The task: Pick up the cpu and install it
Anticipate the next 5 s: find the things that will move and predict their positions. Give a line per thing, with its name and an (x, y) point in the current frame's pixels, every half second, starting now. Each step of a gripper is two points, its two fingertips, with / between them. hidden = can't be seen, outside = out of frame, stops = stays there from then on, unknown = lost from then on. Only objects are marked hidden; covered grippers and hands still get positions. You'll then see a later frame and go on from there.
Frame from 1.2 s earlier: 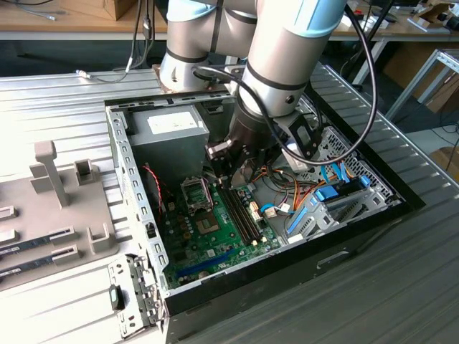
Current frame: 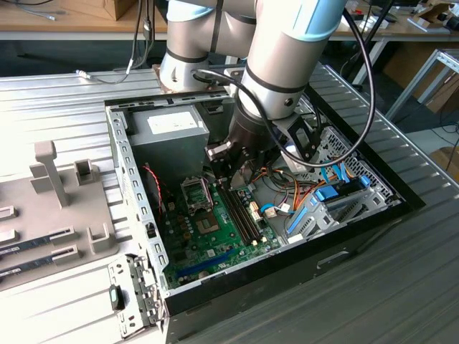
square CPU chip: (235, 185) (235, 186) (235, 187) (235, 187) (235, 188) (234, 189) (234, 189) (234, 190) (233, 191) (233, 192) (234, 198)
gripper: (244, 180)/(225, 184) (244, 180)/(225, 185) (244, 181)/(225, 185) (244, 181)/(225, 186) (243, 182)/(224, 187) (243, 184)/(224, 189) (242, 184)/(224, 189) (242, 185)/(224, 190) (242, 186)/(223, 190) (242, 186)/(223, 191) (241, 195)/(223, 199)

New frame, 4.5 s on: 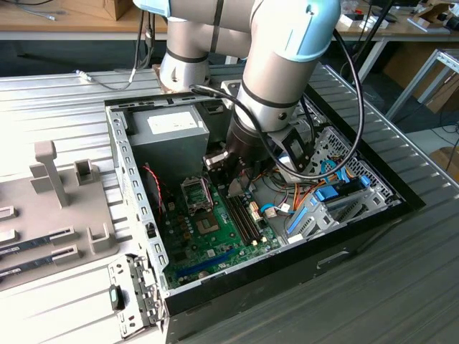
square CPU chip: (233, 192) (234, 198) (234, 200) (234, 200) (234, 200) (231, 203) (226, 208) (220, 213) (214, 218) (210, 222) (208, 224)
gripper: (242, 186)/(223, 191) (241, 195)/(223, 199) (242, 195)/(223, 200) (242, 195)/(223, 200) (242, 195)/(223, 200) (240, 197)/(221, 202) (237, 200)/(219, 205) (230, 207)/(212, 212) (222, 213)/(203, 219) (218, 217)/(199, 223) (217, 219)/(198, 225)

